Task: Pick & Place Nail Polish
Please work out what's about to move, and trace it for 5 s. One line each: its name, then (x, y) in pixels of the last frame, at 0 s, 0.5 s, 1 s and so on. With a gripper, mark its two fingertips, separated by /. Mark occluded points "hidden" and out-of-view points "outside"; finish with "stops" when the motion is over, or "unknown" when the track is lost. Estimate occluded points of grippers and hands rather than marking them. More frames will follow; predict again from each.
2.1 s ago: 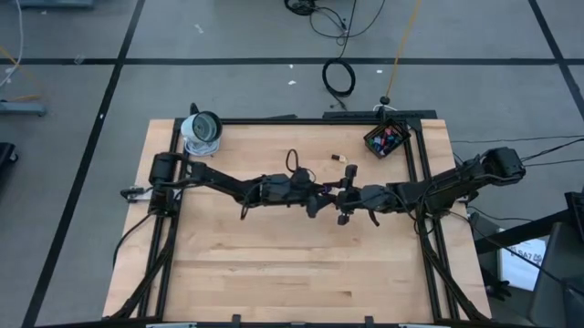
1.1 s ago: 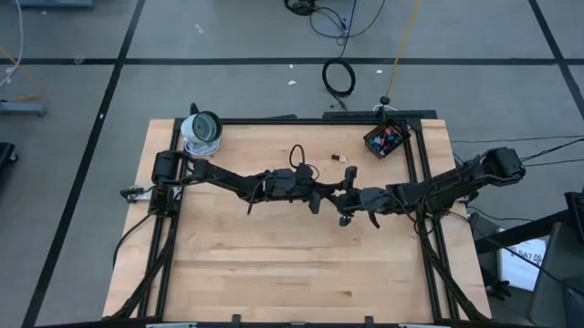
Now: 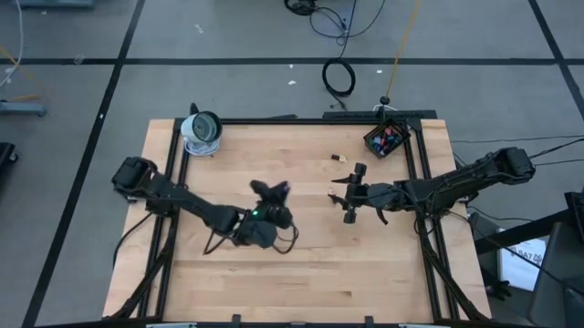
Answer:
purple nail polish bottle: (287, 186) (282, 176) hidden hidden (307, 200) (306, 200) (308, 202) (310, 204) stops
robot's left gripper: (290, 183)/(291, 185) (285, 174)/(286, 177) (286, 194)/(287, 196) (307, 219)/(306, 221) (311, 202)/(311, 204) (311, 202)/(312, 204) (315, 200)/(315, 202) (317, 203)/(317, 205) (317, 203)/(318, 205) (318, 205)/(318, 207) (318, 211)/(318, 214)
robot's right gripper: (329, 193)/(332, 181) (329, 193)/(331, 182) (329, 193)/(331, 182) (329, 193)/(331, 182) (315, 212)/(316, 196) (306, 213)/(307, 198) (306, 211)/(306, 197) stops

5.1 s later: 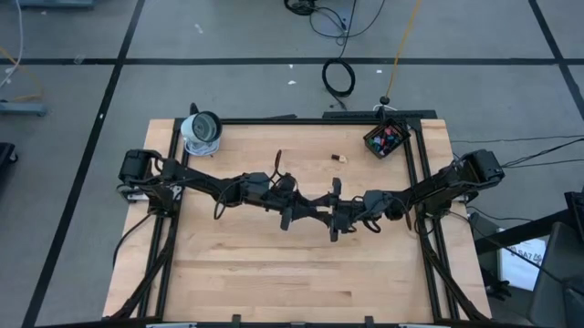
purple nail polish bottle: (310, 206) (309, 204) (320, 192) (343, 170) (368, 149) hidden hidden (379, 138) stops
robot's left gripper: (318, 210)/(318, 214) (319, 188)/(320, 201) (315, 160)/(319, 173) (314, 156)/(318, 170) (312, 160)/(317, 173) stops
robot's right gripper: (306, 208)/(306, 202) (306, 204)/(307, 198) (313, 200)/(313, 194) (344, 157)/(348, 152) (381, 138)/(386, 135) (380, 138)/(393, 132) (345, 158)/(352, 147) (333, 199)/(338, 186) (330, 202)/(337, 190) (332, 201)/(337, 192) (333, 199)/(334, 196)

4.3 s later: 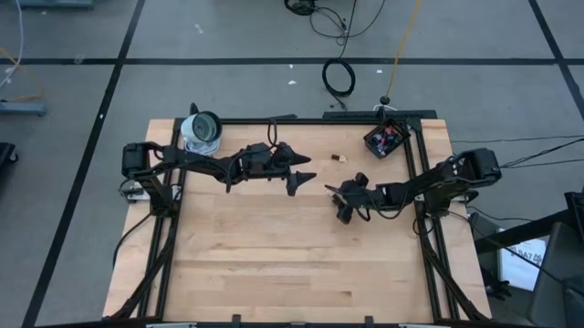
pale pink nail polish bottle: (333, 196) (333, 195) (332, 194) (335, 205) (339, 218) (372, 250) (391, 249) (389, 249) (370, 219) (351, 188) (349, 175)
robot's right gripper: (332, 201)/(338, 190) (333, 201)/(335, 195) (334, 195)/(335, 193) (335, 189)/(335, 187) (338, 196)/(338, 193) (370, 249)/(367, 246) (391, 250)/(388, 247) (390, 250)/(387, 247) (362, 238)/(360, 234) (345, 189)/(345, 186) (350, 178)/(351, 175)

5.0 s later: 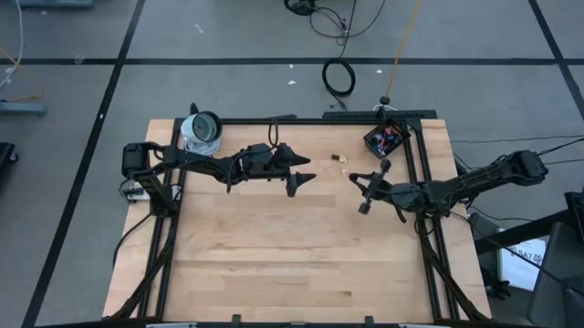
pale pink nail polish bottle: (349, 175) (359, 165) (368, 155) (374, 148) (379, 141) (383, 137) (385, 135) stops
robot's right gripper: (350, 178)/(351, 175) (355, 175)/(356, 172) (360, 168)/(362, 166) (374, 143)/(377, 142) (384, 142)/(387, 141) (385, 144)/(390, 142) (376, 140)/(382, 137) (358, 155)/(365, 146) (346, 166)/(351, 156) (338, 161)/(344, 149) (339, 167)/(343, 156)

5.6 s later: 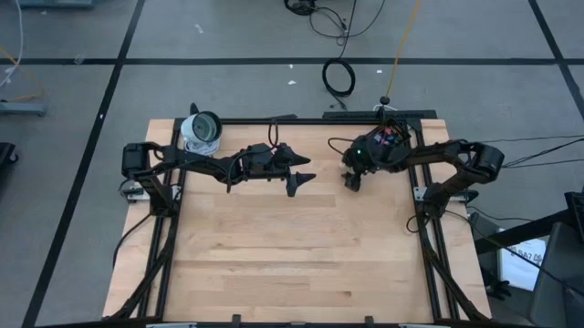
robot's right gripper: (342, 176)/(346, 165) (337, 188)/(340, 176) (348, 191)/(353, 180) (350, 187)/(356, 176) (343, 177)/(351, 167) (340, 174)/(347, 165) (339, 173)/(345, 165) (338, 172)/(344, 165) (340, 174)/(346, 167) (342, 181)/(347, 174) (343, 182)/(348, 174)

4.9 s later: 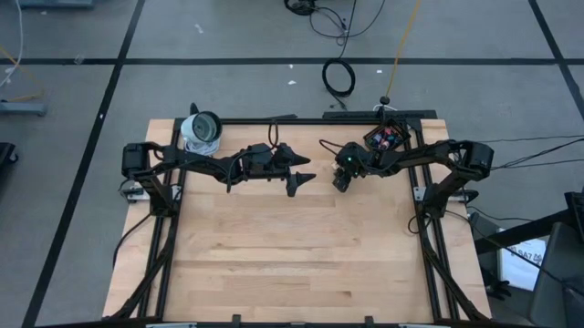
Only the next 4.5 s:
cream nail polish bottle: (338, 165) (338, 165) (337, 166) (336, 167) (339, 173) (343, 192) (345, 218) (346, 215) (346, 180) (341, 170)
robot's right gripper: (342, 182)/(347, 174) (345, 184)/(350, 176) (345, 182)/(349, 177) (346, 180)/(347, 178) (341, 179)/(342, 177) (342, 189)/(342, 187) (341, 223)/(339, 220) (342, 227)/(340, 225) (343, 179)/(343, 176) (342, 169)/(343, 167)

